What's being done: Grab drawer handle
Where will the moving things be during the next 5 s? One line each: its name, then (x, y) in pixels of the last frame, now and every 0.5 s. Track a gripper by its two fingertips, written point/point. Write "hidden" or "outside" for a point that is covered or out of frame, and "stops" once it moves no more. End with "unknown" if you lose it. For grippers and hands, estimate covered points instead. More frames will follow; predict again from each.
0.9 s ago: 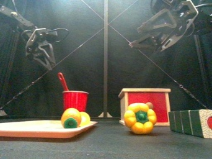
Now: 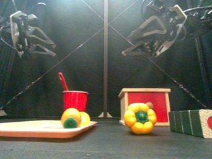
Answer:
robot's left gripper: (52, 53)/(51, 40) (50, 41)/(40, 24) (60, 46)/(51, 30) (81, 55)/(80, 42) (99, 63)/(103, 54) (103, 65)/(108, 57) (103, 68)/(108, 59) (110, 71)/(117, 64) (121, 76)/(123, 74) (123, 88)/(125, 87) (123, 89)/(124, 88)
robot's right gripper: (133, 36)/(127, 52) (112, 43)/(109, 57) (110, 48)/(113, 63) (125, 52)/(129, 67) (137, 47)/(142, 65) (140, 48)/(147, 64) (149, 55)/(160, 66) (158, 59)/(170, 70) (159, 69)/(173, 80) (157, 82)/(172, 90) (147, 88)/(164, 95)

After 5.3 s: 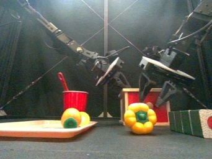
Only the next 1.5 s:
robot's right gripper: (141, 95)/(159, 100) (143, 99)/(159, 102) (141, 101)/(156, 103) (143, 102)/(155, 103)

